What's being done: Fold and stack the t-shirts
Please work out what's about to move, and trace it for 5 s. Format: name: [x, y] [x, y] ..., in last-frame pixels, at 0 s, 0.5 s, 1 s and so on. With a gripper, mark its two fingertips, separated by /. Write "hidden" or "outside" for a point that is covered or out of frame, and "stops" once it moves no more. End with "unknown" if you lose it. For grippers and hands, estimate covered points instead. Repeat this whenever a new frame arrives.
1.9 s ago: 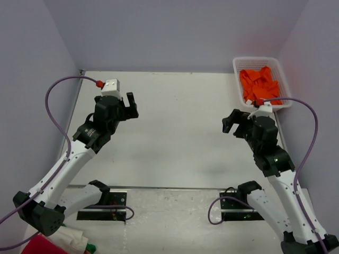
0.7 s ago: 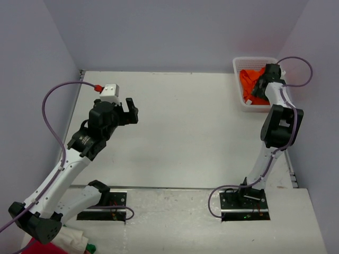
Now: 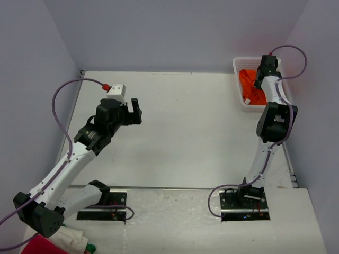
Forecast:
orange t-shirt: [258, 86] [231, 71] [205, 68] [208, 70] [208, 78] [205, 95] [203, 99] [202, 101] [230, 105] [213, 110] [196, 112]
robot's left gripper: [121, 111]/[141, 111] [125, 114]/[144, 115] [126, 112]/[145, 112] [160, 123]/[168, 127] [170, 123]/[173, 128] [184, 123]/[185, 124] [187, 124]/[187, 124] [153, 102]/[153, 102] [135, 109]/[139, 112] [176, 139]/[181, 142] [185, 130]/[185, 137]
robot's right gripper: [262, 88]/[262, 88] [253, 16]/[253, 16] [226, 18]/[226, 18] [209, 47]/[209, 47] [219, 40]/[219, 40] [212, 49]/[212, 49] [225, 48]/[225, 48] [227, 53]/[227, 53] [243, 70]/[243, 70] [225, 64]/[225, 64] [217, 68]/[217, 68]

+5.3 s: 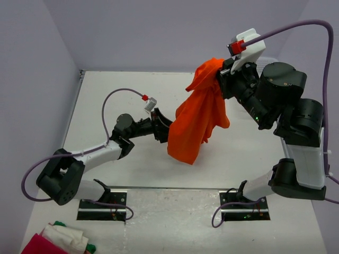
orange t-shirt: [200, 111] [204, 112] [196, 124] [200, 124] [204, 123] [210, 121] [190, 117] [170, 117] [178, 127] [176, 124] [166, 112]
robot's left gripper: [180, 127]/[182, 134] [173, 124]/[179, 130] [161, 123]/[169, 126] [165, 137]/[172, 141] [173, 142]/[180, 144] [186, 137]/[191, 139] [178, 131]/[178, 131] [123, 96]/[123, 96] [131, 109]/[131, 109] [121, 103]/[122, 103] [131, 107]/[137, 107]
robot's right gripper: [216, 67]/[216, 67] [217, 66]/[217, 66] [202, 81]/[202, 81] [218, 82]/[218, 82] [214, 84]/[214, 84] [216, 84]/[216, 84] [215, 84]/[215, 84] [225, 83]/[225, 83] [230, 104]/[230, 104] [209, 86]/[212, 86] [209, 88]/[228, 87]

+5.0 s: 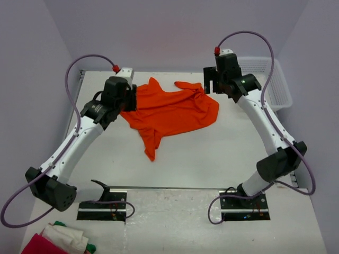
orange t-shirt: [166, 112] [166, 112] [166, 112] [165, 116] [162, 128] [158, 137] [157, 137] [156, 137] [153, 134] [153, 123] [152, 115]
robot's left gripper: [129, 102]/[137, 103] [151, 150]/[156, 151] [150, 154]/[155, 156] [150, 151]/[150, 151] [122, 128]/[122, 128] [129, 128]/[129, 128] [129, 124]/[129, 124] [128, 122]/[128, 122] [126, 122]/[126, 122] [110, 100]/[110, 100] [73, 69]/[73, 69]
robot's right gripper: [208, 88]/[227, 86] [215, 103]/[234, 102] [215, 109]/[234, 108] [214, 111]/[231, 109] [209, 116]/[225, 115] [205, 132]/[216, 132] [196, 133]/[207, 134] [197, 144]/[207, 146] [192, 145]/[192, 145] [195, 99]/[195, 99] [221, 76]/[221, 76]

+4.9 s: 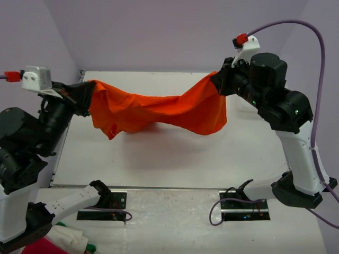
orange t-shirt: [162, 108] [130, 130] [160, 137] [169, 121] [165, 110] stops
robot's left gripper: [94, 80]/[94, 80] [39, 63]/[39, 63] [100, 57]/[100, 57] [128, 67]/[128, 67] [121, 65]/[127, 65] [130, 59]/[139, 59] [150, 130]/[155, 131] [156, 154]/[162, 156] [157, 155]/[163, 158] [156, 152]/[162, 153] [160, 154]/[164, 155]
robot's right gripper: [212, 77]/[212, 77] [233, 85]/[233, 85] [236, 94]/[236, 94] [203, 89]/[203, 89] [195, 78]/[209, 75] [210, 77]/[229, 76] [206, 102]/[226, 100] [208, 107]/[228, 105] [209, 109]/[229, 107] stops

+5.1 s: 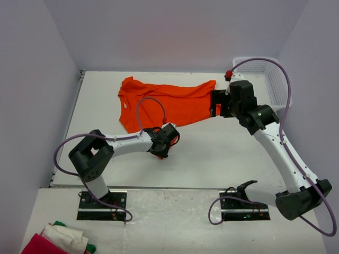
orange t-shirt: [164, 109] [164, 110] [164, 110] [164, 111] [162, 112] [160, 113] [160, 114] [160, 114] [160, 114] [161, 113] [169, 103]
robot's left gripper: [160, 154]/[164, 155] [159, 155]/[165, 157] [157, 157]/[163, 158] [158, 158]/[158, 158] [129, 139]/[129, 139] [120, 136]/[120, 136] [122, 135]/[122, 135] [123, 135]/[123, 135] [124, 135]/[124, 135] [124, 135]/[124, 135] [105, 88]/[105, 88]
robot's right gripper: [211, 109]/[231, 107] [210, 109]/[230, 107] [210, 109]/[230, 107] [211, 109]/[231, 109] [209, 117]/[228, 118] [214, 126]/[229, 128] [214, 132]/[222, 133] [214, 130]/[221, 131] [216, 129]/[219, 129] [219, 127]/[219, 127] [234, 83]/[234, 83]

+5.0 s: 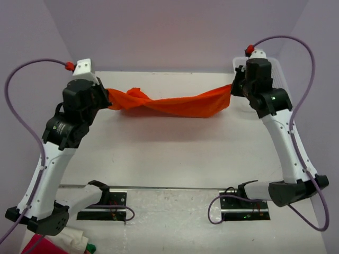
orange t-shirt: [169, 103] [139, 116] [162, 116] [163, 70] [155, 60] [156, 102] [161, 102] [168, 64] [176, 81] [179, 93] [178, 96]
robot's left gripper: [107, 91]/[107, 91] [41, 61]/[41, 61] [98, 16]/[98, 16] [107, 8]/[107, 8] [89, 8]/[89, 8] [29, 34]/[29, 34] outside outside [128, 38]/[128, 38] [134, 85]/[134, 85] [112, 52]/[112, 52]
robot's right gripper: [233, 86]/[233, 86] [248, 82]/[248, 82] [249, 60]/[249, 60] [238, 41]/[238, 41] [256, 45]/[256, 45] [285, 69]/[285, 69] [245, 40]/[245, 40] [238, 31]/[238, 31] [230, 73]/[230, 73] [234, 97]/[234, 97] [242, 77]/[242, 77]

